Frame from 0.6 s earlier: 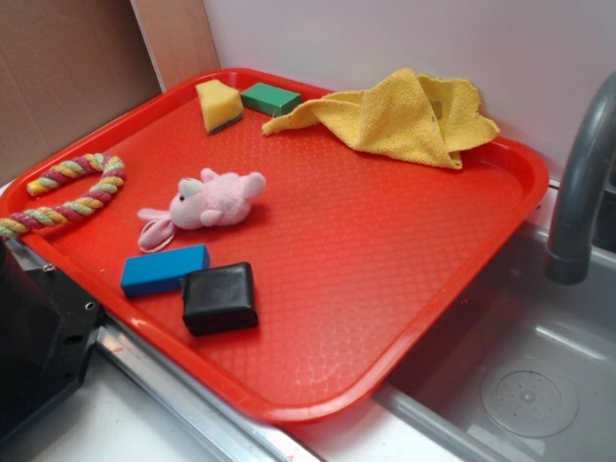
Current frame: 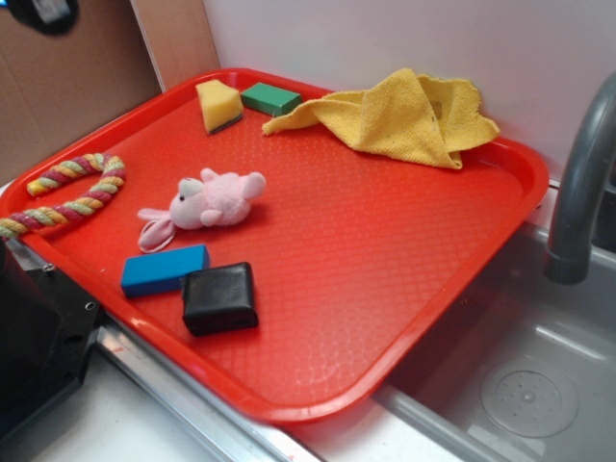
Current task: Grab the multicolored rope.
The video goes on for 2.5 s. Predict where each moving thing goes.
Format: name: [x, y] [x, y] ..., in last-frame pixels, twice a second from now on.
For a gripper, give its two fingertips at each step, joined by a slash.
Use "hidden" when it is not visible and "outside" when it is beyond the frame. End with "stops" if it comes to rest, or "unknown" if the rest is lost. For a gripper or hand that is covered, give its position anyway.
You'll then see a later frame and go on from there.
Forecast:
multicolored rope: [73, 193] [73, 193] [73, 193] [73, 193] [73, 195] [73, 160]
robot's right gripper: outside/[52, 16] [35, 114]/[77, 137] [18, 173]/[54, 199] [50, 196]/[82, 222] [63, 220]/[83, 240] [58, 161]/[73, 173]

